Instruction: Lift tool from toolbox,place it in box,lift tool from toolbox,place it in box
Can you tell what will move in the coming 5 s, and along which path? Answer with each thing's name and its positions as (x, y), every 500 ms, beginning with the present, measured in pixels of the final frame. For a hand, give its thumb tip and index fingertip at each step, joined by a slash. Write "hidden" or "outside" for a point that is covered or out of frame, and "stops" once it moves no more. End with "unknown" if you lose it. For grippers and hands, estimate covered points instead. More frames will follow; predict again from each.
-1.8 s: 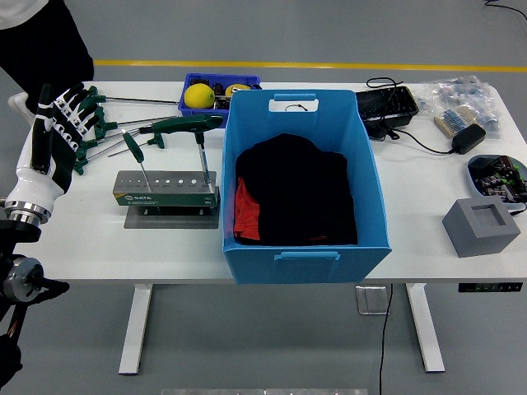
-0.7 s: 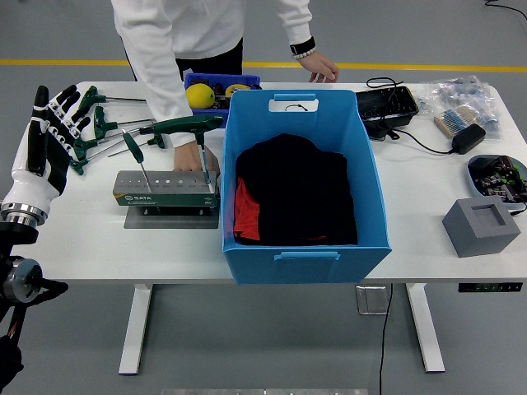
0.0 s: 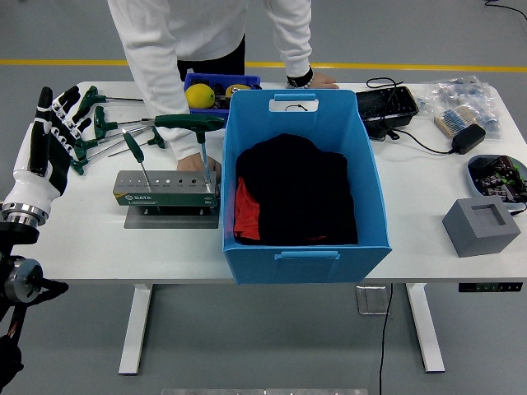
large green T-handle hex key: (196, 142) (197, 142) (197, 142) (197, 142) (197, 142) (197, 142) (197, 142) (197, 142) (199, 137) (201, 132) (202, 126)
white and black robot hand: (48, 88)/(77, 87) (89, 67)/(91, 51) (238, 126)/(229, 49) (223, 151)/(221, 81) (221, 154)/(216, 110) (217, 150)/(201, 114) (219, 153)/(199, 117) (220, 154)/(197, 119) (224, 145)/(198, 110) (228, 135)/(200, 100) (223, 126)/(203, 91)

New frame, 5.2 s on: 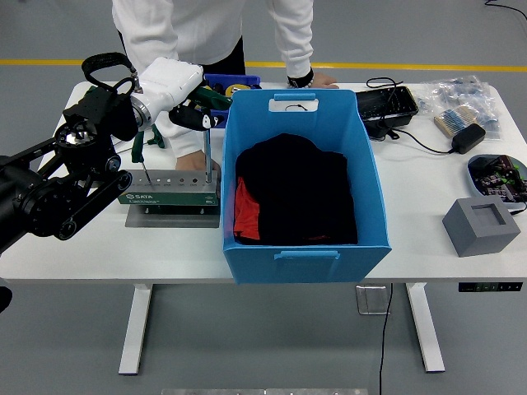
large green T-handle hex key: (203, 123) (200, 109) (204, 74) (260, 88) (284, 138) (297, 173) (309, 186) (317, 185) (271, 184) (281, 186) (278, 186)
white and black robot hand: (219, 120)/(204, 86) (212, 105)/(200, 71) (216, 72)/(203, 31) (269, 85)/(260, 41) (294, 133)/(286, 94) (312, 172)/(298, 136) (325, 188)/(312, 151) (336, 180)/(325, 151) (357, 156)/(338, 134) (389, 152)/(372, 122) (299, 111)/(282, 78)
human hand on the left: (219, 173)/(207, 185) (216, 170)/(204, 181) (204, 165)/(195, 172) (180, 167)/(171, 177) (176, 169)/(166, 179) stops

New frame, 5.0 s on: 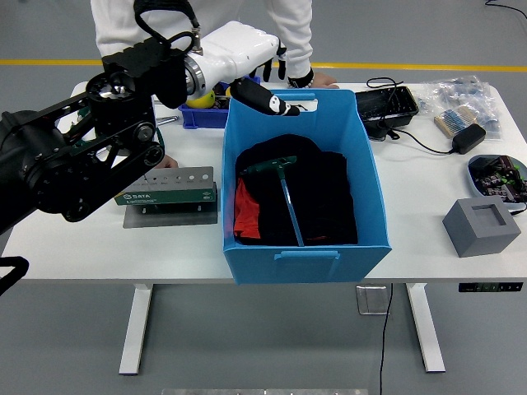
white and black robot hand: (299, 111)/(282, 78) (209, 67)/(191, 52) (90, 43)/(87, 54) (73, 124)/(93, 140) (91, 153)/(105, 166) (109, 150)/(127, 165) (115, 146)/(136, 162) (107, 133)/(132, 153) (112, 109)/(134, 146) (113, 104)/(132, 143) (133, 109)/(130, 151)
human hand on the left: (176, 169)/(166, 179) (176, 169)/(166, 179) (176, 169)/(166, 179) (176, 169)/(166, 179) (176, 169)/(166, 179) (176, 170)/(166, 180) (176, 170)/(166, 180) (176, 169)/(166, 179) (175, 166)/(164, 175) (166, 165)/(156, 169) (170, 162)/(157, 168)

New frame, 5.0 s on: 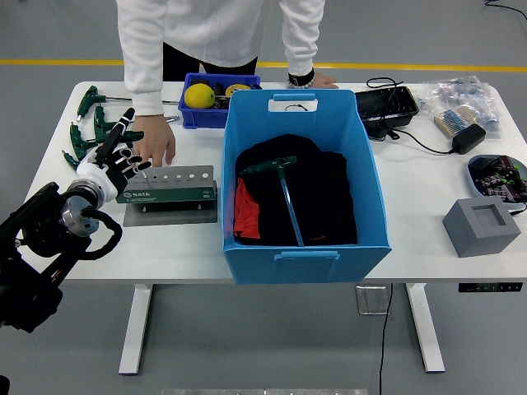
small green T-handle hex key: (130, 149) (128, 151) (131, 152) (131, 148) (137, 134) (143, 118) (168, 84) (237, 96) (276, 140) (280, 164) (281, 180)
white and black robot hand: (133, 109)/(130, 151) (143, 119)/(130, 154) (147, 123)/(132, 156) (147, 118)/(132, 148) (147, 105)/(135, 132) (150, 88)/(138, 116) (172, 51)/(160, 82) (248, 63)/(230, 86) (297, 114)/(278, 119) (312, 151)/(294, 140) (308, 176)/(297, 152)
human hand on the left: (170, 162)/(157, 168) (170, 160)/(157, 168) (167, 159)/(156, 168) (170, 157)/(158, 165) (170, 158)/(158, 165) (171, 161)/(159, 169) (149, 118)/(137, 129) (99, 36)/(88, 42) (75, 1)/(65, 3) outside outside
human hand on the right: (311, 89)/(333, 89) (311, 89)/(333, 89) (311, 89)/(333, 89) (311, 89)/(333, 89) (311, 89)/(333, 89) (311, 89)/(333, 89) (311, 89)/(333, 89) (300, 81)/(314, 84) (239, 50)/(249, 55) (126, 41)/(143, 47) outside

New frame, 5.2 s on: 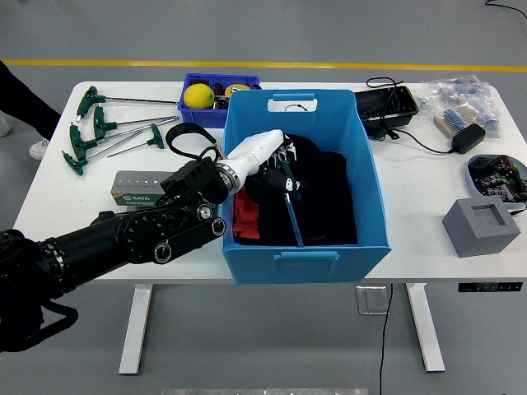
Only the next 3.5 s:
small green T-handle hex key: (280, 188) (262, 200) stops
white and black robot hand: (301, 186)/(294, 156) (324, 194)/(323, 152) (319, 140)/(308, 98) (230, 67)/(210, 39) (140, 52)/(128, 48) (92, 79)/(95, 84) (60, 86)/(82, 94) (41, 82)/(73, 90)

